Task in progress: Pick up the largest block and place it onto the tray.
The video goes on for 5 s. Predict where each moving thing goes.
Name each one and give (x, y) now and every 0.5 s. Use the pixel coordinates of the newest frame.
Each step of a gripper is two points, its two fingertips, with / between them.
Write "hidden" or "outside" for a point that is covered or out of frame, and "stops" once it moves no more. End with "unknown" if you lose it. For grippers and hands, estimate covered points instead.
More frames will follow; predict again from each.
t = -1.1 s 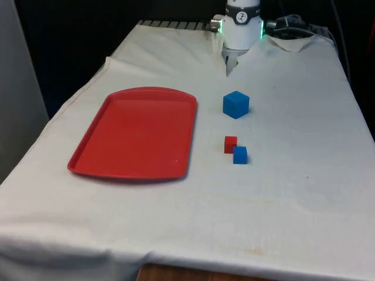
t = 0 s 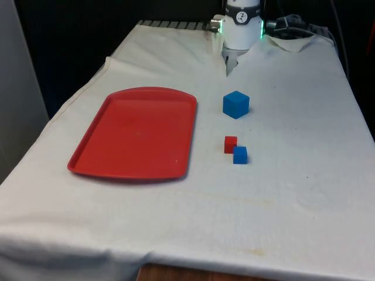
robot gripper: (223, 7)/(264, 10) (222, 22)/(263, 25) (221, 37)/(262, 40) (220, 51)/(260, 55) (219, 59)/(257, 65) (218, 67)/(254, 75) (221, 73)/(255, 83) (221, 84)/(254, 94) (221, 89)/(253, 100) (221, 95)/(252, 106) (223, 99)/(248, 110)

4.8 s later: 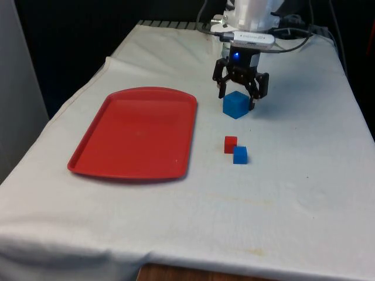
large blue block: (236, 104) (236, 105) (237, 99) (238, 89) (230, 85) (213, 89) (192, 98) (170, 108) (149, 118) (139, 122) (138, 124)
robot gripper: (221, 98)/(251, 109) (226, 100)/(245, 111) (228, 92)/(246, 105) (229, 82)/(248, 95) (222, 79)/(240, 92) (205, 82)/(224, 96) (183, 90)/(202, 105) (162, 101)/(179, 116) (142, 110)/(158, 125) (130, 114)/(146, 128) (126, 115)/(151, 130)

